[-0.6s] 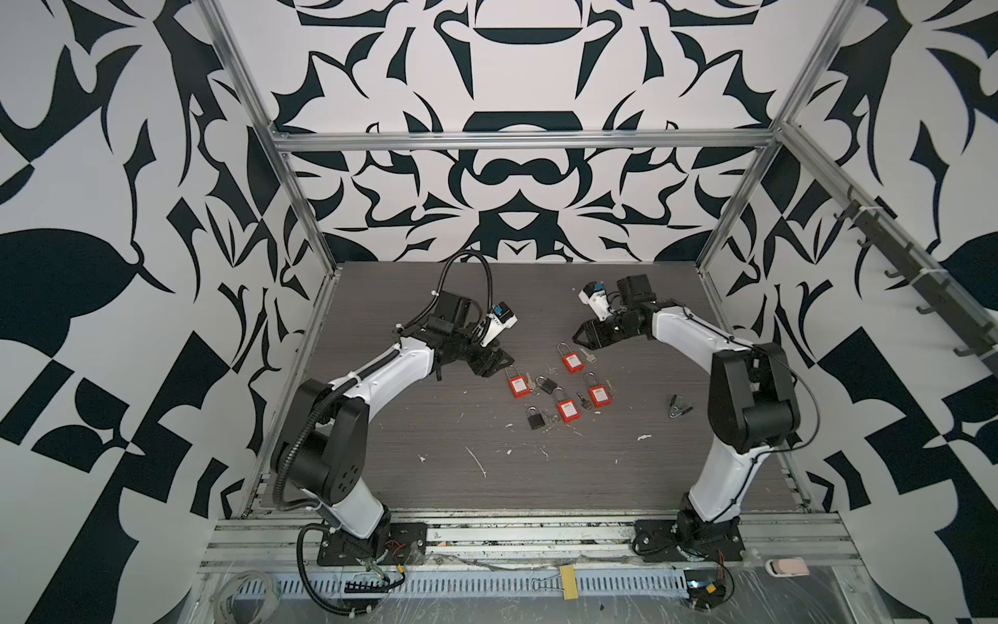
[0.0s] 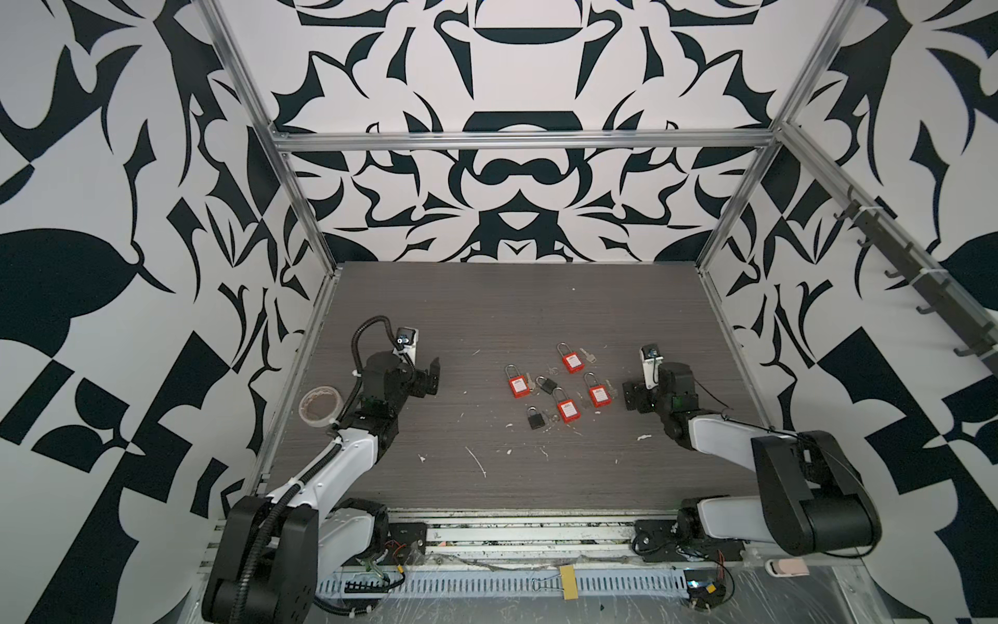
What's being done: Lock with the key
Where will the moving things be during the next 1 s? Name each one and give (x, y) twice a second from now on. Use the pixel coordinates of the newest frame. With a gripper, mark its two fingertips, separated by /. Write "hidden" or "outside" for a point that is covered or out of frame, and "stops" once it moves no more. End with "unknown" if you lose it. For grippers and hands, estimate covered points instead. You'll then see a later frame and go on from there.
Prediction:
robot's right gripper: (628, 384)/(665, 378) (628, 363)/(666, 358) (620, 366)/(655, 362)

